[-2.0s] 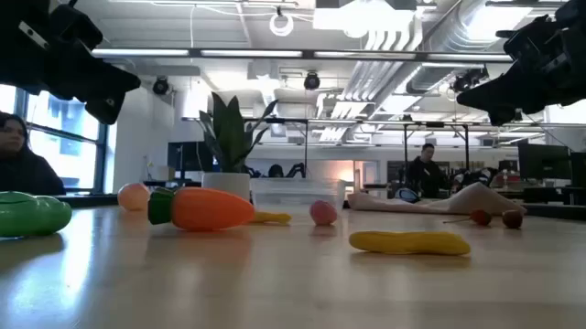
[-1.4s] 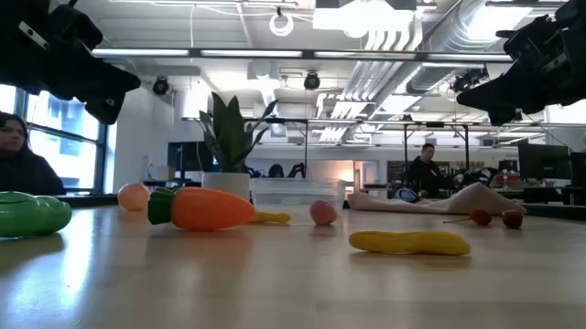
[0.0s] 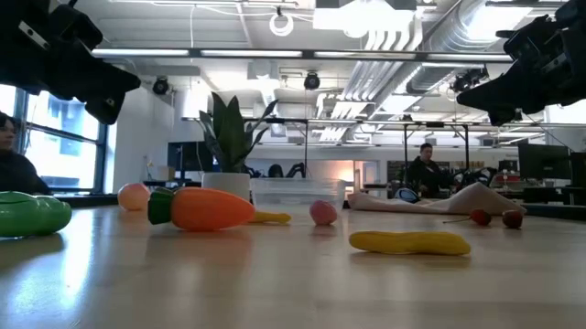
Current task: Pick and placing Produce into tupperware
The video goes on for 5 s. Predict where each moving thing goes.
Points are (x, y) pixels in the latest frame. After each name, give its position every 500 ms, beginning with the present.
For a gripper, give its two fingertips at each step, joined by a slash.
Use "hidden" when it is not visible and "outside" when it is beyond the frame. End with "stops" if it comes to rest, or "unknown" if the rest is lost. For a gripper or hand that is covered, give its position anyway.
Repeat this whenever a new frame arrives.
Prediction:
clear plastic container: (298, 196) (298, 196) (298, 196) (298, 196) (298, 196) (298, 196) (298, 196) (299, 196) (311, 196) (330, 197) (347, 197)
robot's left gripper: (140, 84)/(140, 84) (144, 68)/(144, 67) (145, 68)/(144, 68) (146, 67)/(146, 67) (147, 68)/(146, 67) (142, 35)/(142, 34) (157, 35)/(157, 35) (177, 74)/(177, 73) (187, 93)/(187, 93) stops
robot's right gripper: (459, 101)/(459, 102) (459, 101)/(459, 102) (454, 100)/(454, 101) (455, 31)/(455, 32) (392, 55)/(392, 56) (336, 148)/(336, 148) (321, 177)/(322, 177) (317, 183)/(317, 183) (327, 209)/(327, 209) (341, 214)/(341, 214) (386, 215)/(386, 214)

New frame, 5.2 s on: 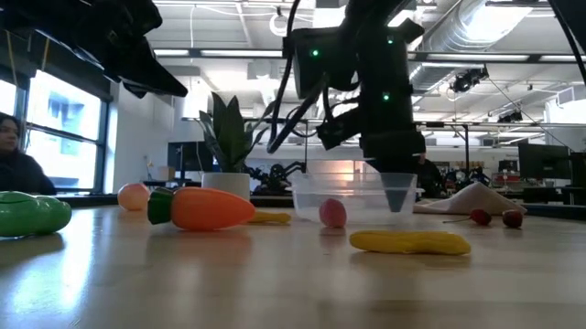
robot's left gripper: (188, 92)/(188, 92) (190, 89)/(189, 89) (190, 89)/(189, 89) (190, 89)/(189, 89) (190, 89)/(190, 89) (190, 89)/(190, 89) (190, 89)/(190, 89) (187, 83)/(187, 83) (160, 43)/(159, 42) stops
robot's right gripper: (396, 213)/(396, 213) (363, 207)/(363, 207) (361, 205)/(361, 205) (359, 204)/(359, 204) (361, 179)/(361, 179) (401, 77)/(401, 77) (472, 83)/(472, 84) (477, 70)/(477, 71) (474, 39)/(474, 41) (493, 54)/(496, 66) (475, 104)/(478, 111)

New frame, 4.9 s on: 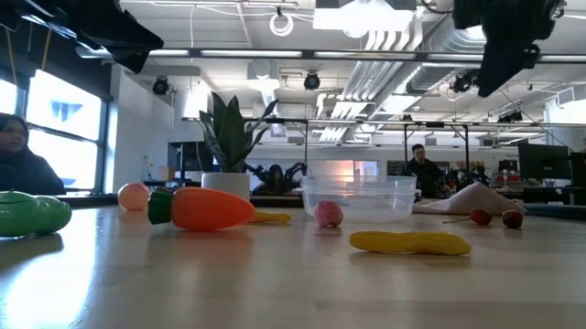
red cherry: (480, 217) (480, 217) (480, 217) (480, 217) (480, 217) (479, 217) (479, 217) (471, 211) (450, 144) (367, 72) (348, 161)
robot's right gripper: (480, 90)/(482, 98) (466, 160)/(468, 162) (479, 200)/(479, 199) (475, 210)/(475, 209) (485, 227)/(485, 225) (482, 228)/(482, 226) (480, 228)/(480, 227) (473, 222)/(473, 221) (451, 152)/(451, 153) (363, 79)/(365, 82) (345, 176)/(347, 176)

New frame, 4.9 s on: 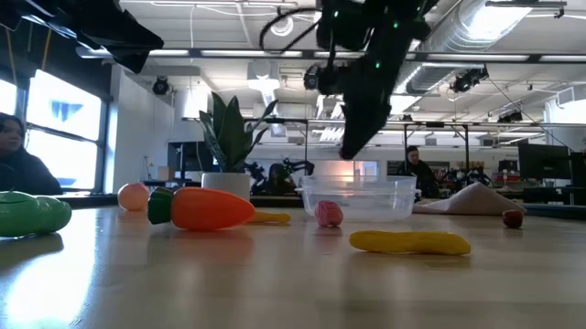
red cherry: (347, 153) (352, 193) (349, 195) (346, 197) (340, 203) stops
robot's right gripper: (344, 160)/(345, 161) (348, 200)/(350, 200) (345, 202)/(347, 202) (341, 202)/(343, 203) (338, 201)/(341, 202) (356, 166)/(359, 168) (388, 130)/(390, 130) (472, 118)/(477, 122) (514, 147)/(503, 155) (500, 164)/(489, 168) (507, 181)/(523, 187)

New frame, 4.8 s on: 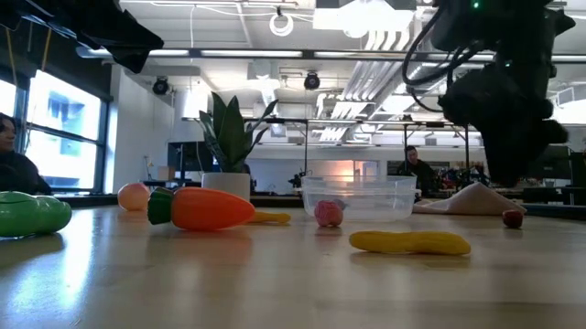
dark red cherry: (513, 218) (513, 218) (514, 218) (515, 219) (515, 219) (517, 219) (517, 219) (517, 219) (510, 218) (445, 160) (390, 123)
robot's right gripper: (496, 183)/(507, 188) (502, 185)/(520, 190) (503, 196)/(525, 199) (511, 225)/(534, 227) (500, 227)/(522, 228) (507, 227)/(528, 228) (507, 227)/(527, 228) (510, 227)/(526, 228) (507, 227)/(520, 228) (447, 173)/(457, 176) (373, 107)/(380, 111)

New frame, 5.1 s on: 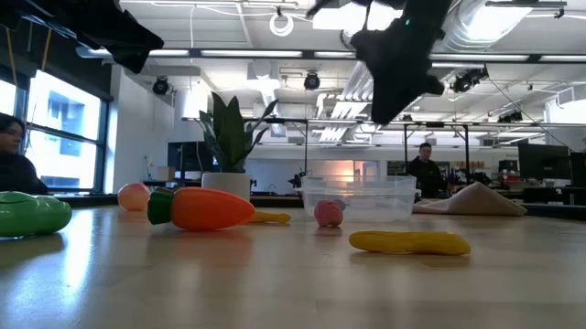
dark red cherry: (380, 117) (371, 168) (366, 191) (364, 193) (362, 198) (359, 204) stops
robot's right gripper: (374, 123)/(380, 126) (363, 192)/(369, 193) (358, 194)/(364, 195) (358, 206)/(364, 207) (353, 205)/(361, 206) (358, 204)/(366, 206) (355, 164)/(363, 165) (408, 115)/(415, 113) (529, 100)/(539, 98) outside outside

